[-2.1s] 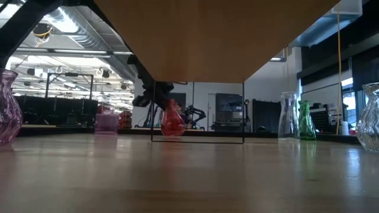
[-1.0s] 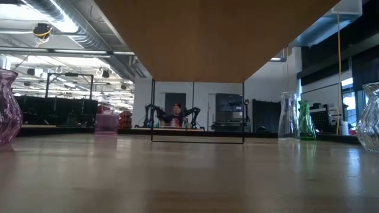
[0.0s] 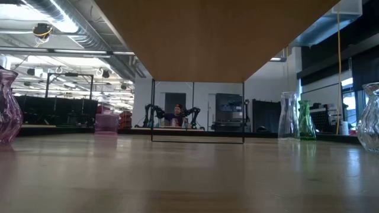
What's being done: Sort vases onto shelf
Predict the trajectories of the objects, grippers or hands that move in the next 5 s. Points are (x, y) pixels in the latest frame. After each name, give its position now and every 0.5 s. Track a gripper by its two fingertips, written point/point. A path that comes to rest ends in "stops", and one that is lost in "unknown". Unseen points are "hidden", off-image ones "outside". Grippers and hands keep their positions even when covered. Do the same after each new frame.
robot's right gripper: outside outside outside outside outside outside outside (204, 10)/(206, 16) (192, 31)/(194, 36) (191, 31)/(195, 40) (190, 28)/(193, 37)

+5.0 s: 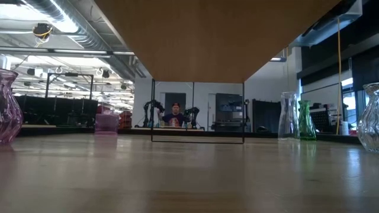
robot's left gripper: outside outside outside outside outside outside (140, 9)/(140, 7) (116, 70)/(117, 70) (114, 97)/(116, 97) (106, 106)/(111, 106) (101, 115)/(106, 114)
robot's right gripper: (190, 28)/(193, 37) (190, 30)/(195, 42) (197, 21)/(201, 35) (197, 19)/(201, 33) (197, 15)/(200, 31) (199, 3)/(202, 22) outside outside outside outside outside

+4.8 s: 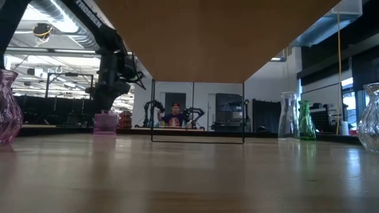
short pink glass vase: (105, 123) (98, 122) (94, 63) (91, 27) hidden hidden hidden hidden hidden hidden hidden
robot's left gripper: (102, 114)/(107, 113) (96, 113)/(96, 113) (97, 64)/(98, 63) (74, 6)/(74, 3) outside outside outside outside outside outside outside

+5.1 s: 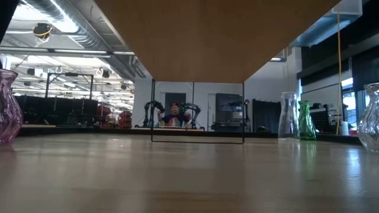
robot's left gripper: outside outside (132, 16)/(132, 16) (143, 33)/(143, 33) (153, 29)/(153, 29) (153, 24)/(153, 24) (156, 28)/(156, 28) (159, 20)/(159, 20) (158, 9)/(158, 9) (154, 45)/(154, 45) (107, 6)/(107, 6)

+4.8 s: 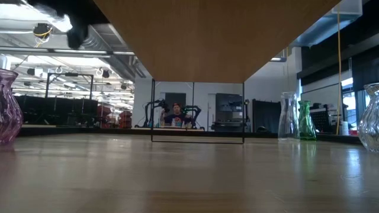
purple swirled glass vase: (8, 109) (8, 109) (8, 109) (8, 109) (21, 84) (43, 43) hidden hidden hidden hidden hidden
robot's left gripper: (127, 20)/(127, 20) (83, 8)/(83, 8) (20, 33)/(20, 33) (1, 68)/(1, 63) (1, 86)/(1, 81) outside outside outside outside outside outside

